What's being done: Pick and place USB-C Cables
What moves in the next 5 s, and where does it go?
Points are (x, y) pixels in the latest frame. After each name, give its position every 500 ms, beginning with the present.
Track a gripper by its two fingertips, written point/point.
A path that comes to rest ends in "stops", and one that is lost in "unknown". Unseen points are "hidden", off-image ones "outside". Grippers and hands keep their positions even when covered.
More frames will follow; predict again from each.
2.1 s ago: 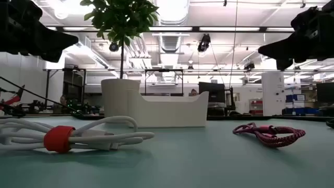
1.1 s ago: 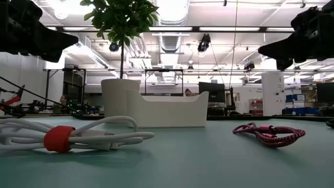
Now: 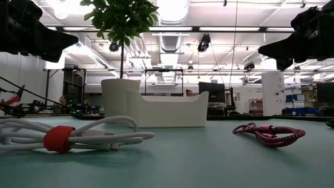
robot's left gripper: (75, 44)/(75, 44) (75, 42)/(75, 42) (75, 32)/(75, 32) (77, 19)/(77, 19) (85, 36)/(85, 36) (87, 44)/(87, 44) (87, 45)/(87, 45) stops
robot's right gripper: (258, 60)/(258, 60) (258, 58)/(258, 60) (258, 38)/(257, 39) (249, 30)/(248, 31) (240, 29)/(239, 31) (226, 42)/(226, 44) (226, 48)/(226, 50) (244, 67)/(245, 69) (281, 67)/(282, 68) (299, 92)/(301, 93) (279, 98)/(292, 101)

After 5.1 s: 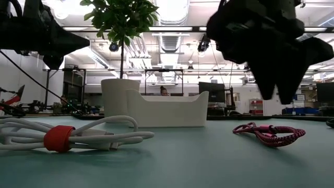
pink braided cable: (269, 135) (269, 135) (272, 135) (278, 134) (281, 133) (279, 131) (260, 116) (215, 80) (171, 44) (145, 19) (146, 30)
robot's left gripper: (87, 47)/(87, 47) (88, 49)/(88, 49) (88, 50)/(88, 50) (88, 50)/(88, 50) (88, 50)/(88, 50) (88, 50)/(88, 50) (88, 50)/(88, 50) (88, 50)/(88, 50) (88, 50)/(88, 50) (88, 51)/(88, 51) (89, 58)/(89, 58)
robot's right gripper: (268, 97)/(285, 102) (246, 99)/(267, 105) (255, 136)/(275, 137) (258, 138)/(272, 138) (265, 139)/(267, 138) (263, 138)/(264, 138) (252, 122)/(253, 122) (199, 74)/(199, 74) (148, 35)/(147, 35) (137, 10)/(137, 10) (134, 22)/(134, 22)

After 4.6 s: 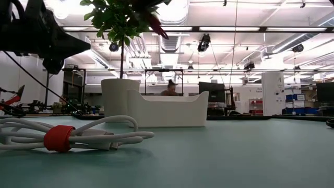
pink braided cable: (146, 17) (145, 33) (152, 60) (158, 78) (162, 87) (165, 97) hidden hidden hidden hidden hidden
robot's left gripper: (88, 51)/(88, 51) (89, 58)/(89, 58) stops
robot's right gripper: (137, 8)/(137, 8) (136, 28)/(136, 28) (152, 69)/(152, 69) (158, 82)/(157, 82) (161, 88)/(161, 88) (164, 103)/(164, 103) (163, 112)/(163, 112) (161, 115)/(161, 115) (165, 124)/(165, 123) (164, 125)/(164, 125) (161, 125)/(161, 125)

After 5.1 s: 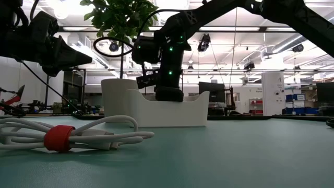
robot's left gripper: (89, 58)/(89, 58) (89, 58)/(89, 58) (89, 58)/(89, 58) (89, 58)/(89, 58) (89, 58)/(89, 58) (89, 58)/(89, 58) (89, 59)/(89, 59) (90, 64)/(90, 64) (103, 64)/(103, 64) (15, 89)/(15, 89) outside
robot's right gripper: (161, 125)/(161, 125) (161, 125)/(161, 125) (161, 125)/(161, 125) (161, 125)/(161, 125) (161, 126)/(161, 124) (163, 110)/(163, 109) (158, 71)/(158, 71) (159, 27)/(159, 28) (191, 2)/(189, 3) (202, 1)/(200, 2) (214, 4)/(212, 6)

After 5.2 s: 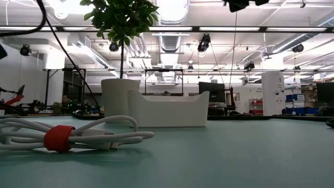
black and white braided cable: hidden hidden hidden hidden hidden hidden hidden (44, 42) (96, 27) (161, 9) (175, 14)
robot's left gripper: outside outside outside outside outside outside outside (52, 38)/(53, 37) outside outside outside

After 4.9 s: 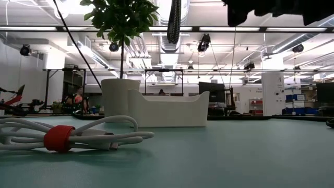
black and white braided cable: (175, 14) (175, 17) (175, 19) (176, 20) (176, 21) (177, 22) (184, 27) (186, 41) (172, 59) (168, 79) (165, 89)
robot's left gripper: outside outside outside outside outside outside (166, 13)/(171, 8) (146, 29)/(151, 25) (122, 18)/(125, 13) (115, 25)/(117, 21) (110, 27)/(112, 22)
robot's right gripper: outside outside outside outside outside outside outside (176, 14)/(175, 15) (155, 45)/(155, 44) (151, 74)/(151, 73) (151, 89)/(151, 88)

